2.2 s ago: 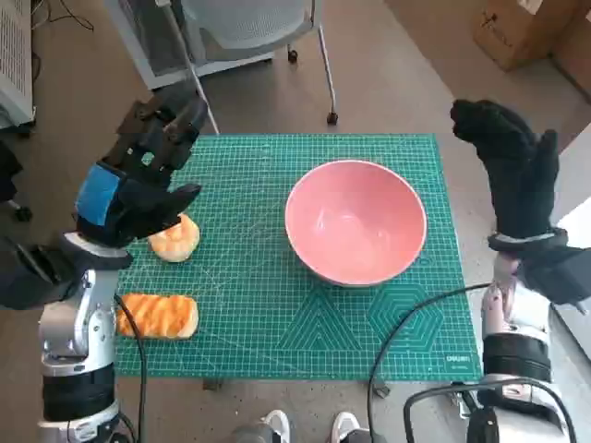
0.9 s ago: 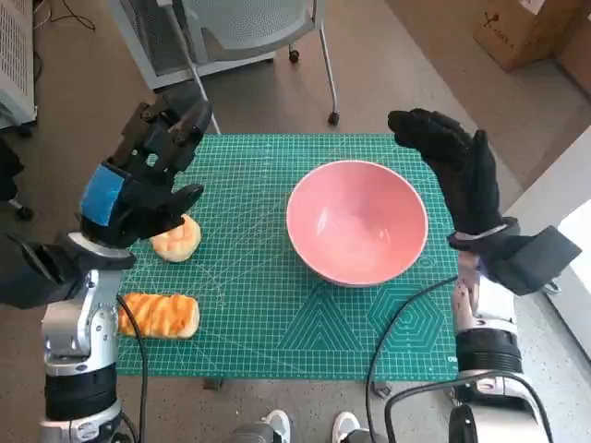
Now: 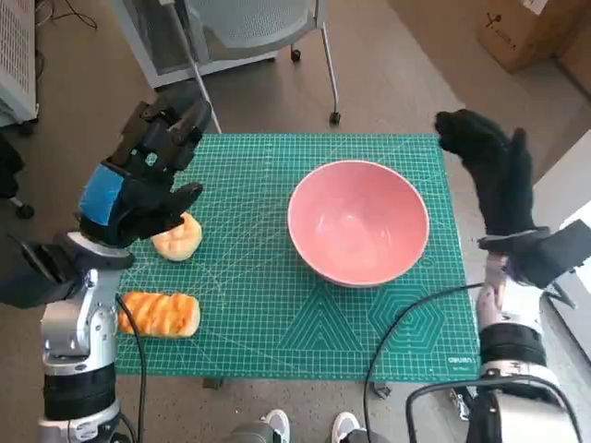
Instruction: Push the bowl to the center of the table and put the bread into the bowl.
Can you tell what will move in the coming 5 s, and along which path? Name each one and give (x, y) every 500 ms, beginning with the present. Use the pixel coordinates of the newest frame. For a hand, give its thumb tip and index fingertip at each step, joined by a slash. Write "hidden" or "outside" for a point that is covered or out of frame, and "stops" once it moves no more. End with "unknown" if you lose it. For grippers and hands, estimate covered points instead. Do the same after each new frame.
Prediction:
pink bowl: (356, 223) (356, 223) (356, 223) (347, 226) (324, 234) (306, 237) (298, 237) stops
left robot hand: (200, 186)/(208, 102) (199, 186)/(205, 101) (195, 190)/(200, 102) (187, 200)/(189, 109) (178, 213)/(174, 123) (169, 221)/(162, 130) (164, 223)/(153, 133) (159, 239)/(153, 144) (155, 270)/(161, 166) (151, 300)/(169, 187) (149, 325)/(181, 212)
right robot hand: (520, 129)/(439, 116) (522, 142)/(458, 133) (488, 155)/(435, 153) (447, 163)/(398, 167) (411, 159)/(362, 168) (391, 152)/(343, 163) (387, 142)/(337, 154) (407, 125)/(348, 133) (439, 106)/(365, 105) (471, 87)/(382, 77) (483, 78)/(388, 66)

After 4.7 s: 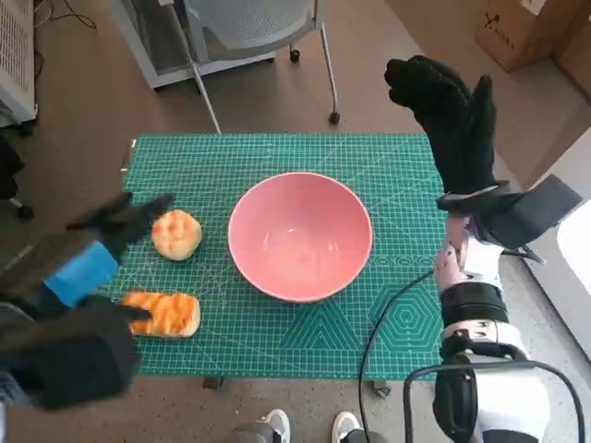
long striped bread: (158, 316) (158, 316) (158, 316) (158, 316) (158, 316) (158, 316) (160, 310) (162, 309) (158, 280) (178, 238) (237, 213)
left robot hand: (150, 315)/(173, 197) (148, 333)/(187, 224) (145, 346)/(188, 248) (143, 355)/(185, 267) (144, 355)/(184, 277) (152, 348)/(190, 286) (157, 338)/(193, 286) (160, 333)/(195, 288) (155, 306)/(194, 257) (173, 266)/(216, 216) (227, 237)/(274, 197)
right robot hand: (486, 78)/(390, 65) (480, 78)/(386, 67) stops

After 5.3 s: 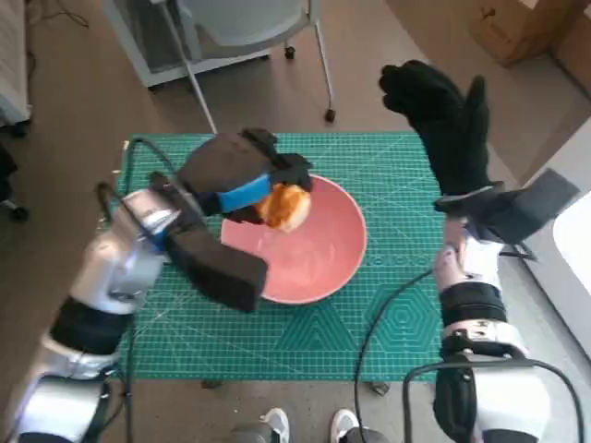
long striped bread: (272, 197) (283, 208) (290, 215) (296, 229) (301, 241) stops
left robot hand: (260, 221)/(309, 186) (271, 229)/(321, 196) (275, 234)/(327, 201) (276, 242)/(329, 190) (266, 245)/(321, 174) (212, 233)/(265, 147) (162, 243)/(209, 158) (159, 258)/(201, 177) (166, 262)/(203, 187) (166, 257)/(201, 191) (166, 253)/(202, 197)
right robot hand: (478, 78)/(384, 70) (487, 85)/(391, 75) (493, 88)/(397, 76) (491, 88)/(396, 76) (490, 87)/(396, 77) (492, 87)/(397, 78) (489, 85)/(395, 77) (487, 83)/(392, 77) (488, 82)/(393, 76) (494, 80)/(398, 74) (501, 79)/(403, 70)

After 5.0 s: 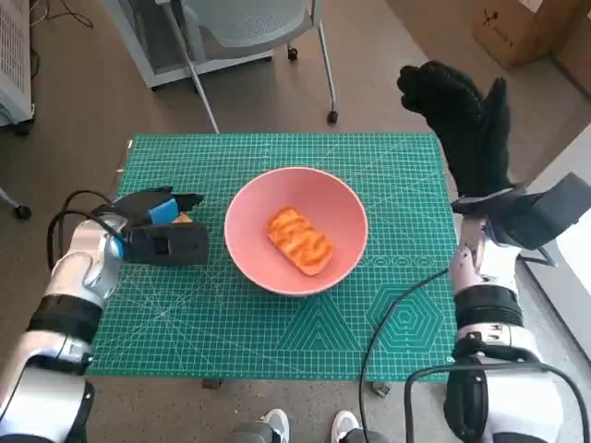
round bread bun: (175, 236) (177, 234) (181, 228) (177, 213) (178, 166) (203, 142) (266, 169) (292, 194) (291, 207) (289, 204) (288, 199)
left robot hand: (166, 253)/(202, 197) (175, 252)/(204, 200) (179, 248)/(205, 202) (175, 233)/(202, 198) (172, 189)/(206, 151) (200, 168)/(234, 123) (258, 192)/(297, 152) (285, 217)/(323, 183) (284, 228)/(321, 200) (282, 229)/(322, 181) (282, 228)/(324, 154)

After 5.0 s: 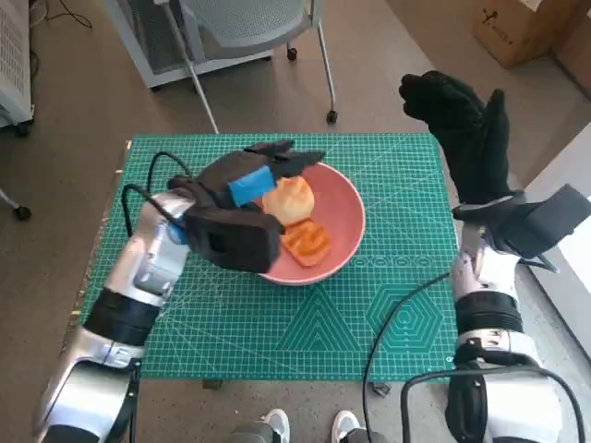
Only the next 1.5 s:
left robot hand: (282, 228)/(324, 154) (273, 205)/(291, 103) (240, 181)/(229, 63) (216, 177)/(197, 67)
right robot hand: (498, 90)/(404, 79) (491, 89)/(394, 78) (487, 85)/(387, 73) (483, 83)/(382, 70)

